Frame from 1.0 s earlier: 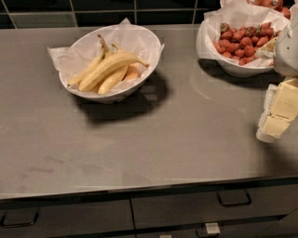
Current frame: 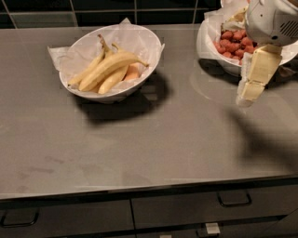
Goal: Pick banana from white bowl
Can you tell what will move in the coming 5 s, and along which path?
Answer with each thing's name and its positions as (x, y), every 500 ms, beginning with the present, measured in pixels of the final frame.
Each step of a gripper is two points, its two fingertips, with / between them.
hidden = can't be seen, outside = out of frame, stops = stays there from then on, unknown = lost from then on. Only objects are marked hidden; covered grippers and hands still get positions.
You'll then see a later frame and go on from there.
robot gripper: (243, 103)/(222, 29) (231, 94)/(205, 20) (219, 84)/(188, 12) (202, 75)/(163, 5) (174, 67)/(122, 2) (167, 66)/(118, 1) (156, 66)/(107, 4) (143, 68)/(94, 9) (129, 64)/(91, 16) (118, 58)/(94, 31) (115, 61)/(94, 36)

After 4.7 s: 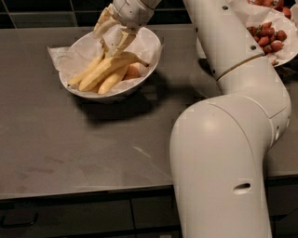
yellow banana: (109, 66) (108, 66) (108, 66) (108, 66) (108, 66) (108, 66) (107, 67) (106, 68) (106, 68) (110, 63) (115, 53)
robot gripper: (114, 56)/(95, 35) (115, 63)/(94, 36) (117, 70)/(92, 36) (121, 77)/(94, 42) (121, 79)/(94, 43) (120, 79)/(93, 45) (118, 81)/(96, 53) (114, 81)/(97, 60) (111, 77)/(98, 59) (112, 69)/(102, 54) (119, 58)/(110, 41)

